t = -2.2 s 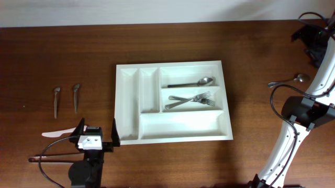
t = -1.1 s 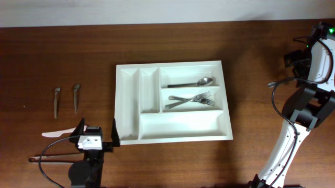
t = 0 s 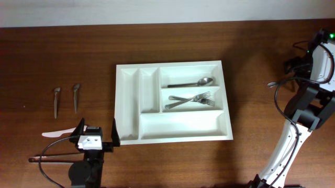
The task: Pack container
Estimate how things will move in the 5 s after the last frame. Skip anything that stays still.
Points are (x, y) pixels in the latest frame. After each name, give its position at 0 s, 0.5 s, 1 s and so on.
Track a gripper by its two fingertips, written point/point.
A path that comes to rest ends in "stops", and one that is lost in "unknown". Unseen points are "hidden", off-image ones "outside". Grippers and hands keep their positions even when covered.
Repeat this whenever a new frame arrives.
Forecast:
large metal spoon: (289, 80) (289, 80) (289, 80) (290, 81) (290, 81) (287, 79) (270, 66) (253, 52) (213, 55) (197, 62) (190, 73)
robot's right gripper: (287, 74)/(299, 92) (287, 74)/(299, 92) (286, 75)/(298, 93) (287, 77)/(296, 90) (289, 80)/(294, 86) (291, 82)/(291, 82) (292, 66)/(292, 66) (249, 51)/(249, 51) (209, 54)/(209, 54) (194, 61)/(194, 61) (194, 74)/(194, 75)

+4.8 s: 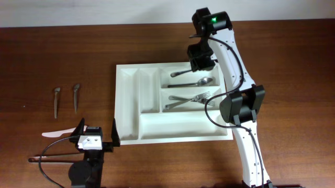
large metal spoon: (192, 70) (186, 79) stops
robot's left gripper: (84, 119)/(113, 119) (84, 119)/(113, 119) (84, 119)/(113, 119) (84, 119)/(113, 119) (84, 119)/(113, 119) (84, 119)/(113, 119) (84, 119)/(113, 119) (86, 116)/(115, 118) (76, 120)/(107, 119) (64, 125)/(94, 113) (50, 175)/(67, 145)
robot's right gripper: (193, 71)/(193, 71) (194, 72)/(197, 78) (202, 47)/(218, 65) (250, 17)/(274, 31) (269, 69)/(301, 75) (268, 87)/(296, 88) (287, 83)/(317, 85) (292, 86)/(321, 91) stops

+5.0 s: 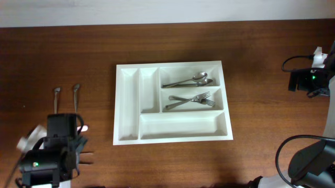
robot's left gripper: (50, 175)/(67, 145) (50, 181)/(52, 149) (45, 176)/(50, 147) (50, 171)/(52, 144) (55, 163)/(57, 138) (65, 173)/(69, 148) (62, 173)/(67, 148) (60, 170)/(64, 145) (57, 178)/(61, 152) (56, 177)/(60, 152) (55, 171)/(60, 145)

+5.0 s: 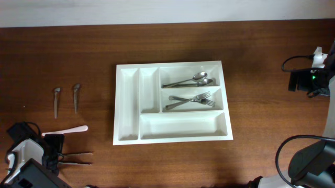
metal tongs: (61, 158) (61, 158) (61, 158) (53, 152) (49, 130) (90, 109) (142, 102) (177, 111) (180, 116) (182, 120) (183, 123)
robot's left gripper: (55, 171)/(60, 145) (58, 173)/(63, 147) (60, 167)/(63, 155) (55, 159)/(56, 155) (42, 132)/(42, 131) (94, 101)/(95, 100) (149, 106)/(151, 106) (177, 111)/(179, 113) (181, 111)/(182, 113) (180, 113)/(181, 116) (178, 119)/(179, 121)

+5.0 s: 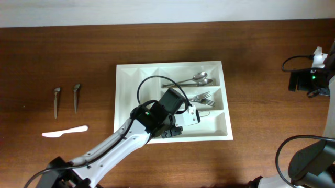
robot's left gripper: (178, 119)/(179, 121) (177, 124)/(178, 126) (179, 117)/(181, 127) (186, 107)/(188, 113) (161, 71)/(172, 95) (123, 70)/(149, 77) (72, 80)/(95, 64) (60, 131)/(64, 104) (58, 142)/(58, 117) (66, 138)/(65, 114) (70, 138)/(69, 115)

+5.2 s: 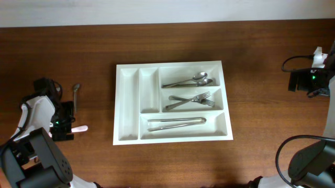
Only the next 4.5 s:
pale pink plastic knife: (65, 131) (65, 131) (65, 131) (65, 131) (64, 131) (59, 118) (83, 85) (138, 71) (150, 80) (151, 88)
robot's left gripper: (69, 139)/(69, 116) (71, 142)/(70, 118) (73, 142)/(73, 120) (73, 137)/(73, 126) (72, 133)/(72, 131) (64, 124)/(65, 122) (91, 85)/(93, 83) (145, 78)/(147, 78) (149, 87)/(151, 87) (141, 89)/(158, 88)

